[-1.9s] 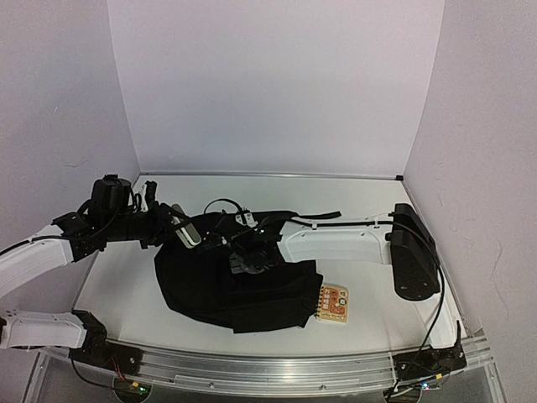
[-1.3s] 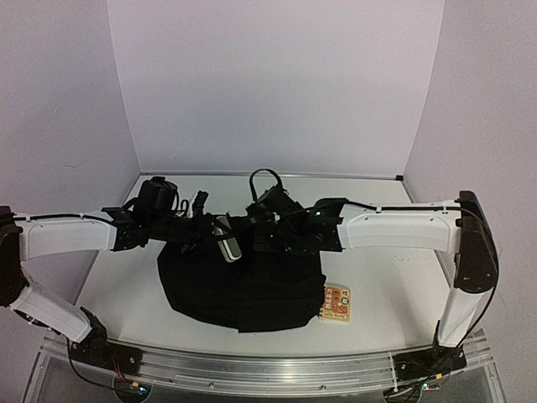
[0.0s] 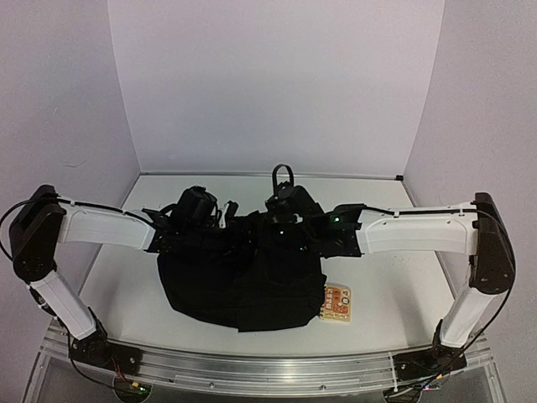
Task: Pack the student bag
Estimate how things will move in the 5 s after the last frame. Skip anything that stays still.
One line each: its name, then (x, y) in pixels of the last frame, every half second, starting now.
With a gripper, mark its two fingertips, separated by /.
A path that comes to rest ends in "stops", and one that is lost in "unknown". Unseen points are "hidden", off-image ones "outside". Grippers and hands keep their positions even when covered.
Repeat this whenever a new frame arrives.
small orange spiral notebook: (335, 303) (335, 303) (335, 303) (335, 303) (335, 300) (333, 289) (327, 265) (310, 250) (300, 247) (285, 235) (271, 225)
robot's left gripper: (245, 254)/(265, 244) (204, 242)/(232, 230) (204, 249)/(231, 237) (203, 249)/(230, 237) (198, 246)/(224, 234) (200, 249)/(226, 237) (247, 226)/(269, 215) (275, 235)/(294, 222) (289, 239)/(297, 232) (280, 234)/(281, 233) (255, 210)/(256, 209)
robot's right gripper: (261, 231)/(262, 231) (257, 220)/(285, 227) (337, 278)/(359, 285) (326, 298)/(358, 302) (320, 300)/(354, 302) (322, 295)/(344, 298) (325, 252)/(344, 259) (290, 246)/(309, 246) (281, 244)/(301, 243) (278, 239)/(309, 239) (276, 237)/(291, 240)

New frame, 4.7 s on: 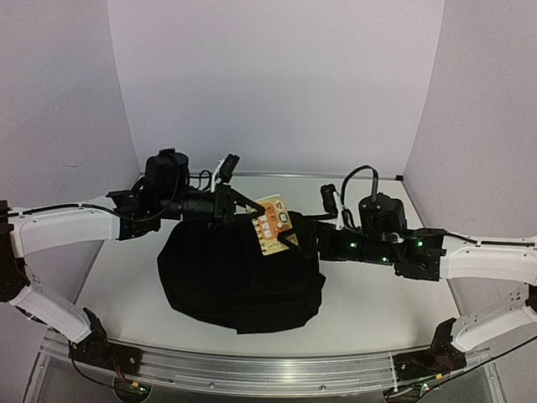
small orange spiral notebook: (273, 225) (269, 225) (265, 225) (264, 217) (222, 212) (199, 218) (211, 231) (232, 246) (236, 249) (235, 251) (249, 243)
robot's left gripper: (263, 213)/(264, 212) (253, 213)/(253, 213) (251, 217)/(254, 213) (257, 218)/(257, 217) (202, 201)/(203, 199) (186, 217)/(187, 216) (203, 230)/(204, 229) (227, 245)/(228, 244) (229, 250)/(231, 248) (226, 251)/(227, 250) (253, 243)/(254, 242)
robot's right gripper: (280, 237)/(305, 240) (274, 233)/(282, 236) (271, 231)/(272, 232) (272, 224)/(273, 225) (247, 231)/(272, 234) (249, 257)/(269, 254) (263, 251)/(264, 251) (262, 247)/(263, 247) (261, 246)/(262, 246) (260, 245)/(261, 245) (256, 244)/(257, 244)

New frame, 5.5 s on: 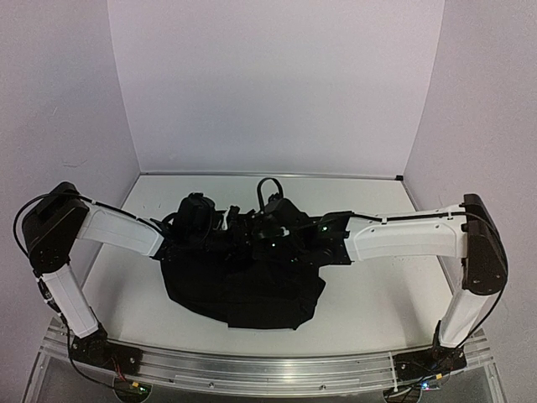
small orange spiral notebook: hidden (257, 245) hidden hidden hidden hidden (257, 259) (257, 259) hidden hidden hidden
robot's left gripper: (258, 251)/(264, 245) (250, 255)/(256, 250) (247, 252)/(259, 245) (207, 238)/(226, 226) (203, 240)/(222, 228) (220, 229)/(235, 218) (233, 224)/(242, 217) (236, 222)/(244, 215) (235, 223)/(245, 215) (199, 205)/(221, 192) (107, 208)/(128, 190)
robot's right gripper: (257, 243)/(258, 244) (255, 243)/(256, 243) (247, 236)/(264, 239) (258, 204)/(278, 210) (248, 212)/(263, 215) (248, 218)/(249, 218) (246, 234)/(246, 234) (244, 273)/(244, 273) (238, 305)/(248, 304) (254, 230)/(288, 231) (375, 190)/(403, 203)

